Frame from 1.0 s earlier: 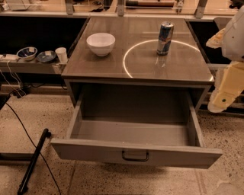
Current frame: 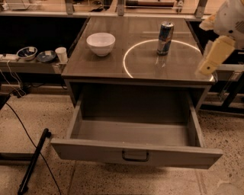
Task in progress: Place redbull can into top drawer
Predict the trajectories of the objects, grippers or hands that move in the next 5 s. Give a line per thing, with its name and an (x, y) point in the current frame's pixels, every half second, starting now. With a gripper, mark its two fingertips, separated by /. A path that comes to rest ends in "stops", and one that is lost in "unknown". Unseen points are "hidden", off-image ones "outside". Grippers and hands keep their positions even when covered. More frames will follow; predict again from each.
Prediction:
red bull can: (165, 38) (165, 38) (166, 38) (166, 38) (165, 38) (165, 38) (165, 38) (162, 38) (164, 36) (174, 37) (171, 58)
robot gripper: (201, 75)/(201, 66) (189, 52)/(192, 43) (187, 34)/(193, 26) (181, 28)/(188, 19) (167, 34)/(176, 24) (158, 37)/(168, 26) (150, 37)/(161, 26) (153, 33)/(159, 27) (160, 30)/(164, 24) (169, 34)/(174, 22) (166, 58)/(168, 43)

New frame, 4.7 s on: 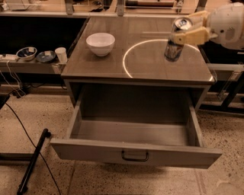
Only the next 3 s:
red bull can: (178, 39) (168, 68) (161, 82) (157, 105) (152, 114) (146, 118) (142, 124)
robot gripper: (173, 38)/(177, 24) (162, 68)/(163, 52) (156, 82)/(157, 67) (153, 104)/(155, 92) (147, 114)/(151, 103) (142, 118)/(147, 104) (140, 123)/(146, 104)

